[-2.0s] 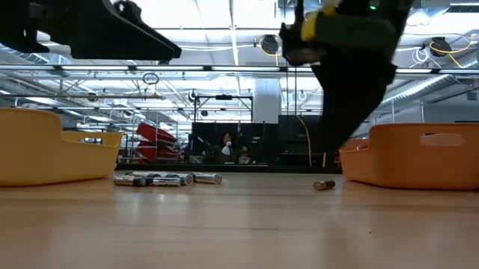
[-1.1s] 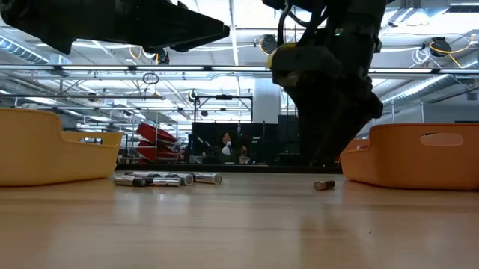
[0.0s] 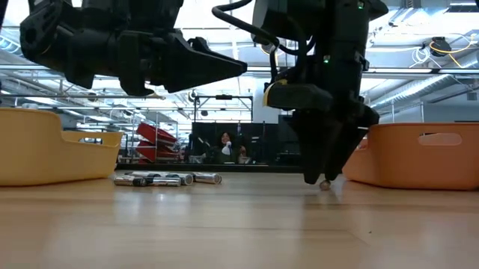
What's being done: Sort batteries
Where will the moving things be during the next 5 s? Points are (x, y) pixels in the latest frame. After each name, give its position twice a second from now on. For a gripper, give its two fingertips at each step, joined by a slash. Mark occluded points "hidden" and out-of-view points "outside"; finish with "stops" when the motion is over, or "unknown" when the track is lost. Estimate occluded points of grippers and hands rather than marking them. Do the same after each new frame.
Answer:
copper and black battery: (326, 185) (328, 185) (331, 185) (339, 172) (344, 138) (360, 116) (379, 112) hidden hidden hidden hidden
robot's left gripper: (246, 66)/(241, 68) (247, 65)/(242, 67) (247, 66)/(242, 67) (248, 68)/(244, 69) (248, 68)/(243, 70) (246, 80)/(240, 81) (238, 70)/(225, 69) (230, 108)/(227, 110) (206, 133)/(206, 133) (220, 130)/(218, 130) (220, 152)/(214, 156)
robot's right gripper: (309, 182)/(327, 179) (315, 174)/(333, 171) (318, 190)/(335, 187) (332, 203)/(336, 201) (344, 149)/(344, 149) (349, 99)/(349, 99) (380, 116)/(388, 112) (313, 83)/(320, 80) (301, 81)/(303, 79) (297, 71)/(299, 70) (292, 74)/(295, 73)

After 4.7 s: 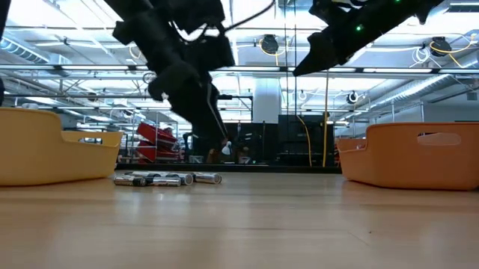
silver and black battery: (206, 178) (206, 178) (202, 178) (196, 173) (149, 134) hidden hidden hidden hidden hidden hidden
robot's left gripper: (226, 139)/(222, 142) (212, 159)/(206, 162) (210, 183)/(202, 189) (204, 191)/(201, 193) (192, 108)/(191, 107) (85, 134)/(85, 134) (64, 158)/(65, 160) (118, 102)/(118, 102) (161, 135)/(159, 136) (208, 147)/(206, 148) (211, 176)/(205, 178)
robot's right gripper: (294, 73)/(296, 72) (292, 75)/(295, 74) (293, 78)/(296, 76) (294, 80)/(297, 79) (300, 79)/(302, 77) (312, 55)/(315, 55) (311, 57)/(314, 56) (310, 57)/(313, 56) (308, 60)/(311, 59) (310, 63)/(313, 63) (314, 69)/(316, 68)

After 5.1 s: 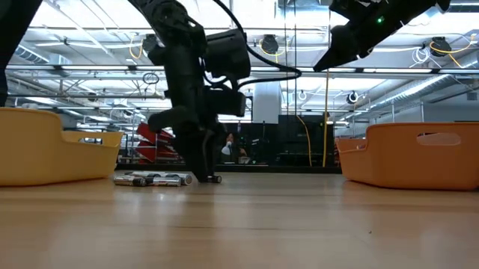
silver and black battery: (210, 179) (208, 179) (200, 146) hidden hidden hidden hidden hidden hidden hidden hidden
robot's left gripper: (210, 181)/(204, 183) (207, 187)/(206, 187) (195, 138)/(194, 138) (71, 132)/(70, 132) (68, 142)/(66, 144) (147, 115)/(143, 115) (164, 150)/(159, 153) (183, 152)/(178, 155) (193, 166)/(189, 169) (191, 174)/(187, 177) (185, 179)/(180, 182)
robot's right gripper: (314, 70)/(317, 70) (319, 77)/(322, 76) (318, 73)/(321, 71) (307, 45)/(309, 44) (307, 50)/(309, 50) (307, 53)/(310, 53) (300, 55)/(303, 55) (301, 66)/(304, 65) stops

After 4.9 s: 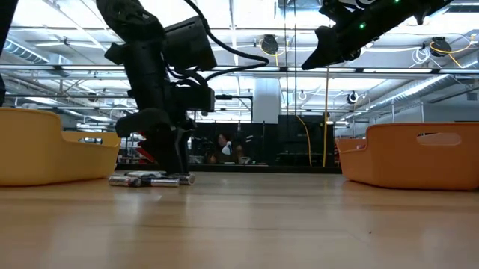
silver and black battery: (124, 182) (115, 183) (106, 184) (106, 183) (109, 183) (109, 183) (107, 184) (104, 184) (102, 185) (95, 131) (63, 115)
silver and black battery: (133, 180) (127, 180) (122, 181) stops
robot's left gripper: (185, 179)/(180, 182) (179, 183)/(178, 184) (182, 187)/(182, 187) (180, 188)/(176, 190) (178, 151)/(174, 155) (121, 139)/(108, 137) (121, 173)/(108, 179) (107, 196)/(97, 199) (103, 191)/(101, 192) (120, 124)/(119, 124) (64, 118)/(64, 118)

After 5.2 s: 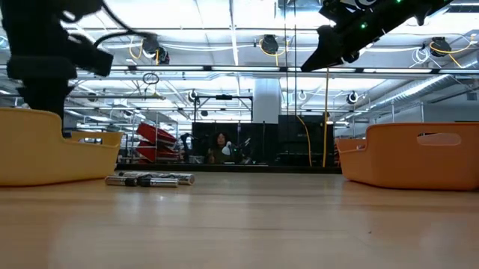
silver and black battery: (121, 181) (121, 181) (121, 181) (121, 181) (121, 181) (120, 181) (114, 177) (117, 154) hidden hidden hidden
robot's left gripper: (58, 137)/(59, 138) (52, 147)/(52, 149) (60, 144)/(61, 148) (134, 126)/(129, 127) (138, 155)/(126, 156) (128, 183)/(114, 188) (121, 197)/(119, 198) (133, 141)/(132, 141) (62, 129)/(62, 129) (76, 127)/(78, 127) (123, 136)/(118, 141)
robot's right gripper: (302, 70)/(304, 70) (301, 69)/(304, 69) (301, 69)/(304, 69) (300, 66)/(303, 66) (291, 71)/(294, 71) stops

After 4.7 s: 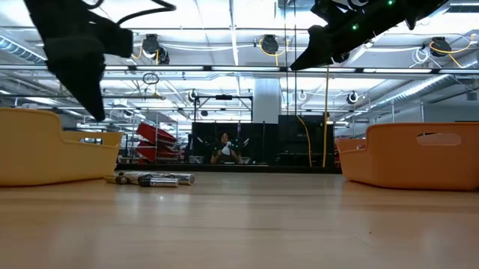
copper and black battery: (117, 179) (117, 179) (117, 179) (113, 180) (107, 180) (105, 180) (109, 180) stops
silver battery: (135, 178) (135, 178) (135, 178) (134, 178) (132, 179) (126, 172) (113, 156) (98, 139) hidden hidden hidden
robot's left gripper: (103, 120)/(104, 120) (129, 151)/(123, 155) (129, 166)/(123, 169) (126, 177)/(118, 180) (129, 182)/(119, 186) (127, 189)/(124, 190) (133, 175)/(131, 177) (86, 139)/(82, 138) (38, 126)/(30, 127) (82, 122)/(66, 128) (126, 131)/(106, 138)

